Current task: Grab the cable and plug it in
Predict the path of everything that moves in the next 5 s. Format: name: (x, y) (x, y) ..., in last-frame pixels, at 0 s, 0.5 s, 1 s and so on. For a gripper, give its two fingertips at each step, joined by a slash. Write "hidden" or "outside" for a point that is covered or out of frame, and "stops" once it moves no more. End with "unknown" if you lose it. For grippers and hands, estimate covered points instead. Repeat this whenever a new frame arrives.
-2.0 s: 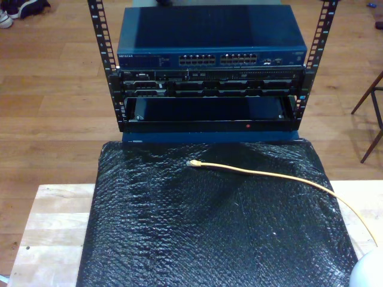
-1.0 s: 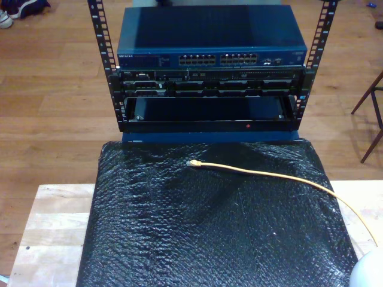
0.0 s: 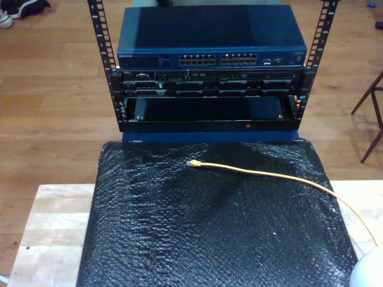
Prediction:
robot's left gripper: outside outside outside outside outside (18, 279)/outside (59, 257)/outside (80, 248)/outside (108, 234)/(88, 273) (119, 217)/(102, 252) (114, 189)/(100, 223)
robot's right gripper: outside outside outside outside outside outside outside outside outside (350, 166)/(351, 131) (286, 171)/(286, 138)

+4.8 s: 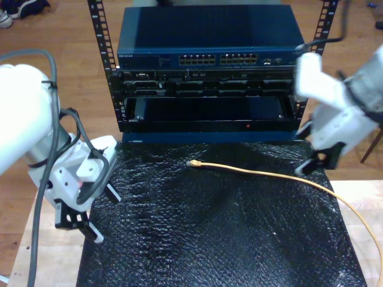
robot's left gripper: (117, 203)/(101, 238) (100, 183)/(91, 216) (94, 182)/(87, 214) (94, 184)/(87, 215) (94, 184)/(88, 216) stops
robot's right gripper: (307, 173)/(306, 139) (264, 169)/(262, 137) (230, 172)/(229, 142) (204, 177)/(204, 148) (203, 177)/(207, 149) (204, 175)/(209, 148) (204, 176)/(209, 150) (202, 173)/(206, 150) (206, 170)/(208, 150) (201, 176)/(203, 158) (203, 172)/(205, 155)

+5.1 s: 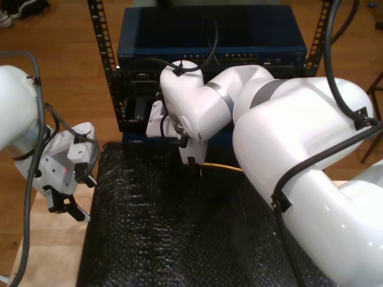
yellow ethernet cable: (301, 180) (301, 180) (301, 180) (301, 180) (301, 180) (301, 180) (301, 180) (301, 177) (302, 179) (305, 186) (311, 201)
robot's left gripper: (95, 187)/(89, 217) (95, 187)/(89, 217) (95, 187)/(89, 217) (95, 187)/(89, 217) (95, 187)/(89, 217) (95, 187)/(89, 217) (95, 187)/(89, 218) (95, 187)/(89, 218) (103, 184)/(97, 215) (128, 171)/(121, 202) (166, 157)/(159, 189)
robot's right gripper: (203, 172)/(205, 156) (203, 169)/(204, 158) (205, 167)/(207, 156) (203, 169)/(204, 159) (203, 168)/(204, 161) (203, 168)/(204, 161) (204, 168)/(204, 162) (202, 158)/(203, 154) (200, 153)/(201, 148) (224, 153)/(224, 148) (250, 166)/(251, 160)

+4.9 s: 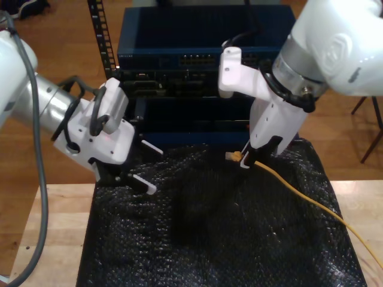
robot's left gripper: (158, 159)/(151, 190) (184, 143)/(177, 175) (210, 132)/(202, 166) (220, 138)/(212, 173) (220, 138)/(211, 172) (220, 141)/(213, 170) (220, 145)/(215, 167) (218, 147)/(214, 164) (220, 149)/(217, 164) (216, 149)/(214, 161) (216, 150)/(214, 161)
robot's right gripper: (250, 164)/(250, 159) (248, 172)/(248, 166) (242, 164)/(242, 159) (239, 153)/(240, 148) (240, 155)/(241, 150) (240, 158)/(240, 152) stops

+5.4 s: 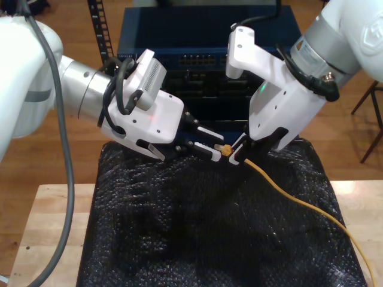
yellow ethernet cable: (305, 204) (306, 204) (306, 203) (306, 204) (306, 207) (305, 216) (305, 215) (304, 213) (302, 210) (300, 204) (299, 198)
robot's left gripper: (219, 145)/(217, 157) (219, 147)/(217, 157) (219, 151)/(218, 156) (219, 152)/(219, 156) (221, 156)/(221, 160) (229, 162)/(228, 164) (228, 154)/(226, 155) (227, 151)/(223, 152) (224, 154)/(221, 155) (210, 134)/(206, 134) (209, 132)/(205, 132)
robot's right gripper: (239, 160)/(239, 155) (239, 160)/(239, 155) (239, 160)/(239, 155) (242, 173)/(243, 139) (250, 162)/(248, 119) (266, 167)/(261, 113) (277, 157)/(271, 93) (261, 172)/(249, 106) (254, 164)/(244, 96) (242, 162)/(233, 94) (223, 163)/(218, 97)

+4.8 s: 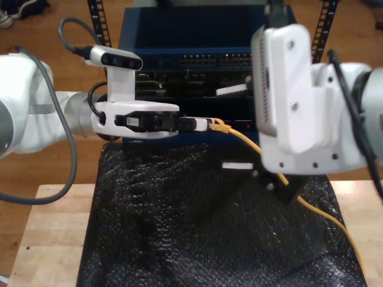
yellow ethernet cable: (299, 199) (299, 196) (298, 195) (298, 195) (296, 197) (295, 198) (294, 198) (296, 197) (299, 194) (303, 191) (306, 188)
robot's left gripper: (209, 132)/(205, 132) (205, 127)/(201, 127) (202, 128)/(198, 128) stops
robot's right gripper: (232, 162)/(225, 95) (223, 157)/(220, 93) (225, 143)/(225, 91) (224, 138)/(224, 97) (219, 142)/(218, 105) (218, 141)/(218, 108) (217, 139)/(217, 108) (217, 138)/(217, 109) (217, 135)/(216, 112) (216, 133)/(216, 114) (216, 132)/(215, 115)

